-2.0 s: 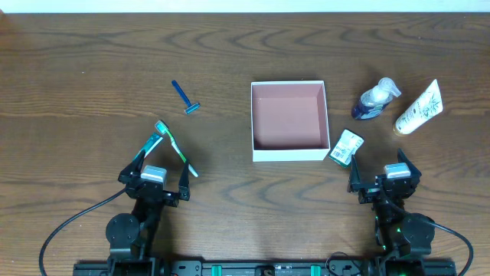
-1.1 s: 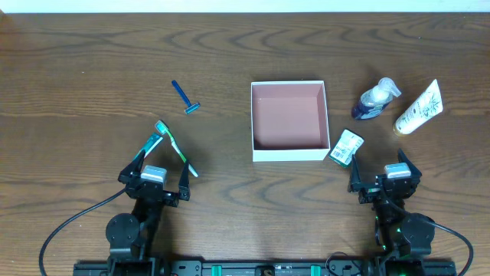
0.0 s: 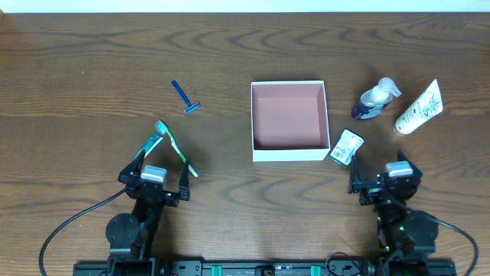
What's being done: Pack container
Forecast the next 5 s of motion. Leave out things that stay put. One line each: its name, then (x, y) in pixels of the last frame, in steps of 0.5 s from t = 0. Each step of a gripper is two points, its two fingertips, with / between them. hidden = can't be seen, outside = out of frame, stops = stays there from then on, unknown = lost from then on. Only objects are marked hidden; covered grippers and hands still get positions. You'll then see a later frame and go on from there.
white lotion tube: (420, 110) (420, 110) (420, 110) (420, 110) (419, 111) (418, 112) (416, 110) (423, 123) (405, 136) (333, 119) (278, 102)
robot's right gripper: (354, 158)/(397, 152) (373, 136)/(423, 128) (365, 105)/(409, 98) (414, 81)/(458, 90) (421, 83)/(447, 91) (423, 94)/(433, 96) (433, 93)/(433, 93) (440, 104)/(440, 104) (419, 119)/(419, 119) (340, 101)/(340, 101) (285, 91)/(285, 91)

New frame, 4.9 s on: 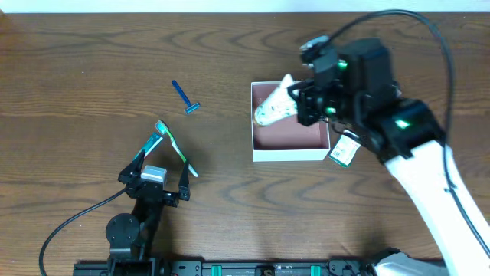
white lotion tube: (279, 103) (273, 97) (272, 94) (271, 91) (268, 90) (266, 88) stops
robot's right gripper: (290, 89)/(290, 89) (282, 83)/(282, 83) (279, 79)/(279, 79) (278, 74)/(278, 74) (272, 73)/(272, 73) (270, 72)/(273, 72) (250, 76)/(279, 74) (280, 65)/(314, 66) (379, 62)/(422, 77) (374, 73)/(415, 76) (366, 86)/(400, 82)

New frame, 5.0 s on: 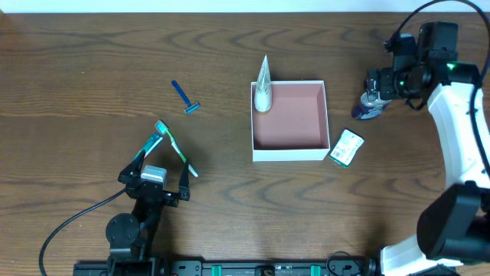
blue soap pump bottle: (374, 100) (374, 110) (374, 114) (372, 104) (354, 78) (314, 80) (296, 82) (291, 85) (289, 87) (288, 87) (286, 91)
robot's right gripper: (366, 86)/(400, 82) (372, 91)/(384, 89) (374, 93)/(380, 92) (378, 83)/(383, 82) (356, 55)/(363, 52) (308, 53)/(314, 51) (292, 63)/(298, 61) (290, 64)/(296, 62) (288, 67)/(294, 65) (286, 67)/(291, 65) (273, 72)/(295, 62)

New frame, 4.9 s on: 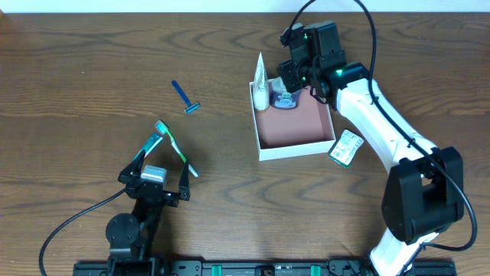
robot's right gripper: (279, 70)/(292, 64) (270, 70)/(295, 59) (313, 86)/(332, 82) (322, 114)/(322, 114) (319, 127)/(319, 127) (321, 136)/(321, 136) (321, 141)/(321, 141) (319, 142)/(319, 142) (314, 141)/(315, 141) (333, 122)/(362, 126) (355, 132)/(381, 149)

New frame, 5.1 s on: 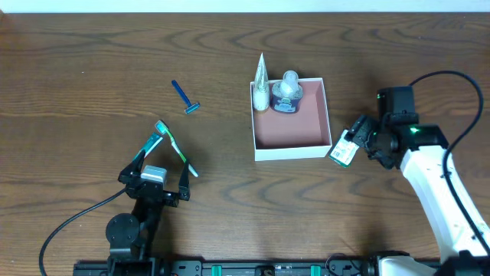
small green and white carton: (346, 147) (346, 147) (346, 147) (347, 147) (354, 149) (357, 143) (339, 123) (322, 103) (310, 95) (308, 103) (305, 110)
robot's right gripper: (354, 133)/(379, 150) (346, 135)/(368, 150) (342, 136)/(361, 150) (342, 139)/(357, 149) (346, 140)/(356, 147) (371, 116)/(383, 122) (340, 76)/(354, 78) (313, 82)/(326, 82) (305, 85)/(318, 85) stops

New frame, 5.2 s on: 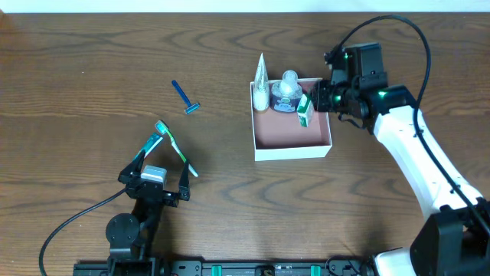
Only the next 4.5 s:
small green and white carton: (305, 110) (305, 110) hidden hidden hidden hidden hidden hidden hidden (309, 101)
robot's right gripper: (310, 96)/(318, 96) (298, 114)/(299, 113) (296, 117)/(296, 117) (300, 111)/(300, 111) (305, 97)/(305, 97) (305, 101)/(305, 101) (299, 103)/(299, 103) (299, 103)/(299, 103) (301, 102)/(301, 102) (308, 89)/(308, 89)

